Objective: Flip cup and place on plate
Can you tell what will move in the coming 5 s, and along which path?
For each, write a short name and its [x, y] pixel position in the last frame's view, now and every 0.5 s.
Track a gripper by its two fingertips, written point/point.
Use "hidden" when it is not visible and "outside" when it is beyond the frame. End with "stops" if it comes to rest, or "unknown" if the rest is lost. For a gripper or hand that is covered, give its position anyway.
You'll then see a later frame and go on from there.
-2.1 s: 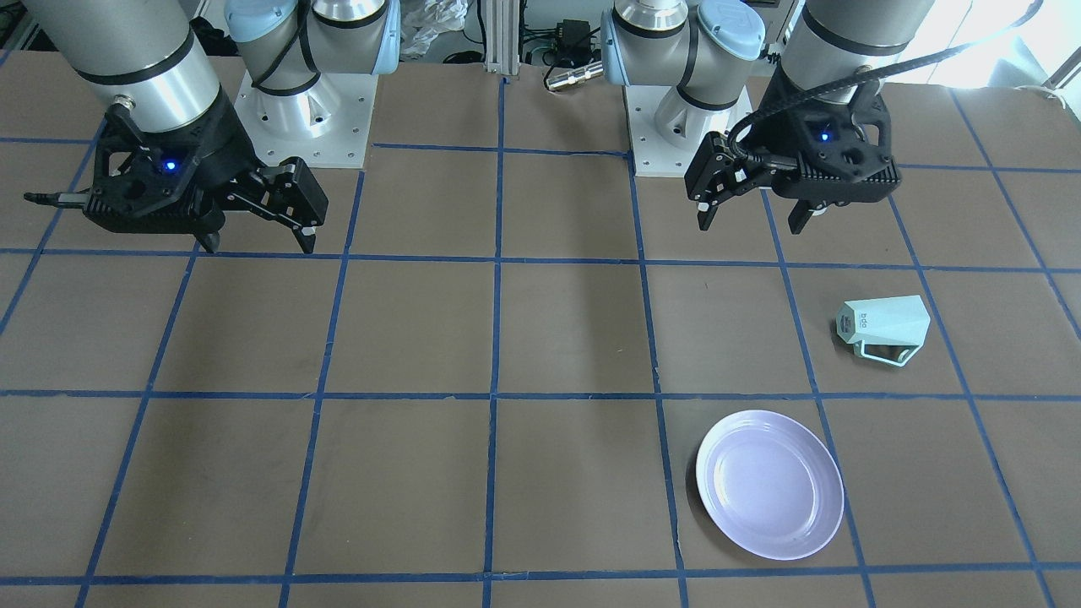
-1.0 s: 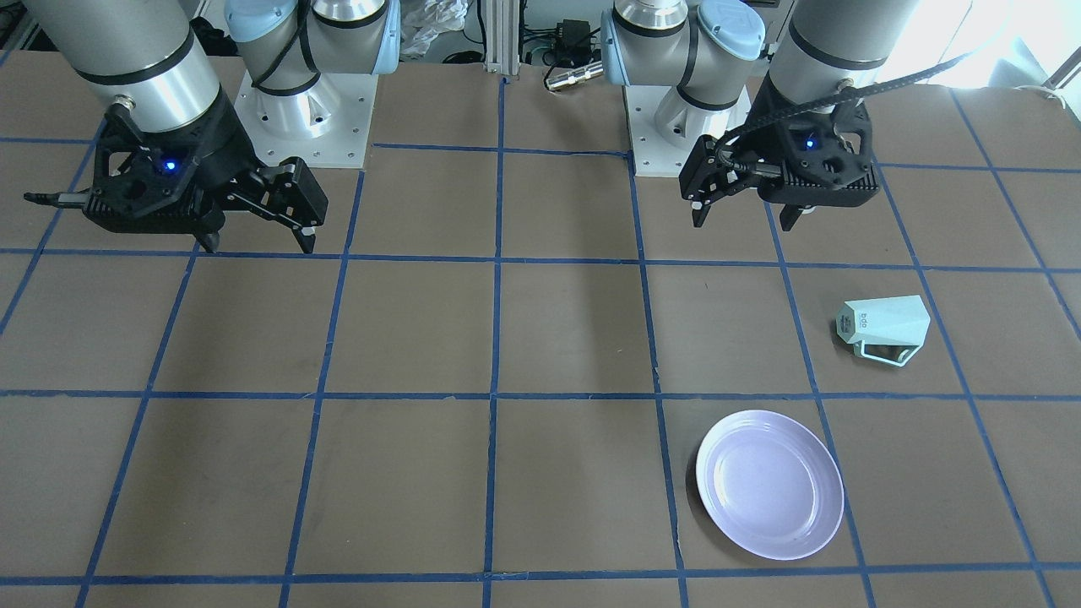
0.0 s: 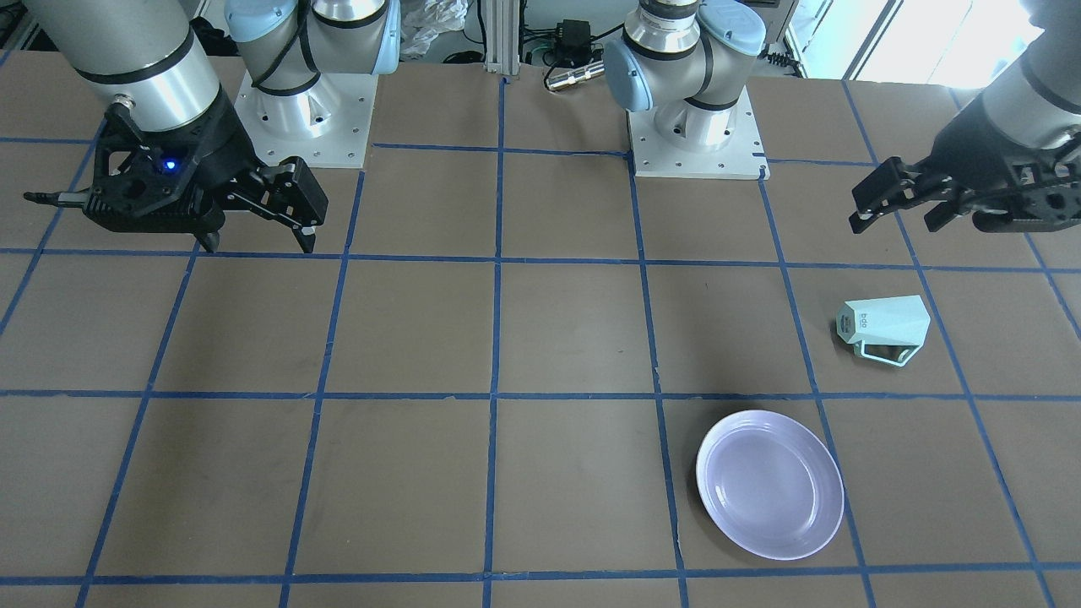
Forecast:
robot's left gripper: [921, 227]/[852, 228] [967, 232]/[911, 229] [972, 258]/[931, 249] [967, 289]/[937, 278] [954, 317]/[936, 305] [919, 312]/[913, 297] [904, 313]/[905, 298] [892, 315]/[893, 305] [893, 307]/[894, 306] [914, 300]/[913, 298] [893, 310]/[892, 308]

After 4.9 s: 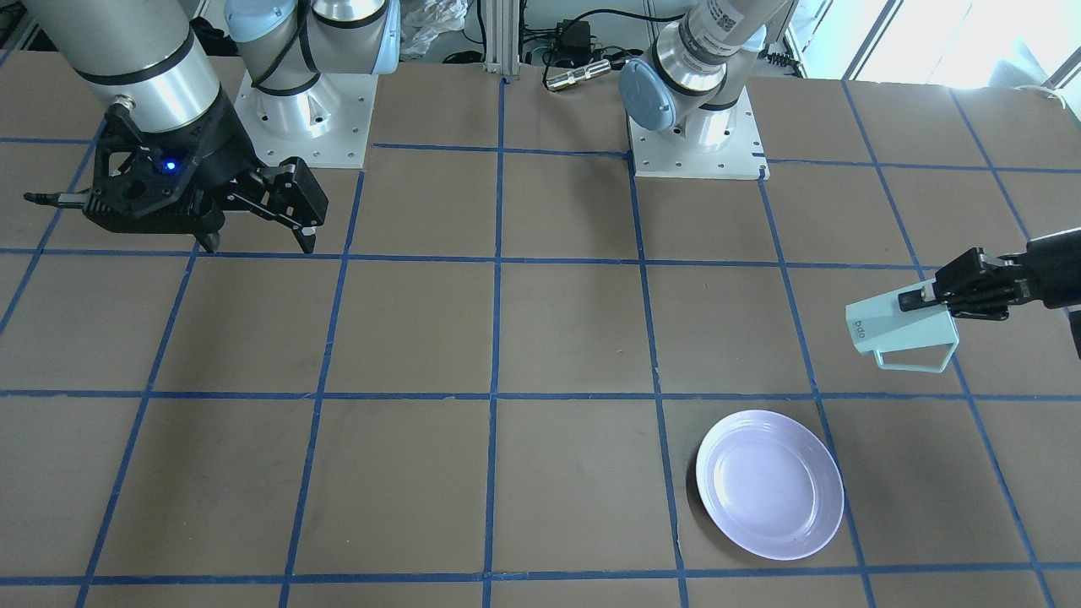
mint green faceted cup: [900, 324] [855, 383] [811, 442] [796, 460] stops
robot's left gripper: [899, 306]/[898, 305] [840, 355]/[837, 354] [792, 415]/[789, 414] [769, 446]/[767, 445] [761, 451]/[759, 450] [771, 454]/[751, 445] [801, 446]/[740, 423] [810, 367]/[735, 350] [795, 276]/[714, 265] [779, 229]/[695, 215] [783, 188]/[699, 173]

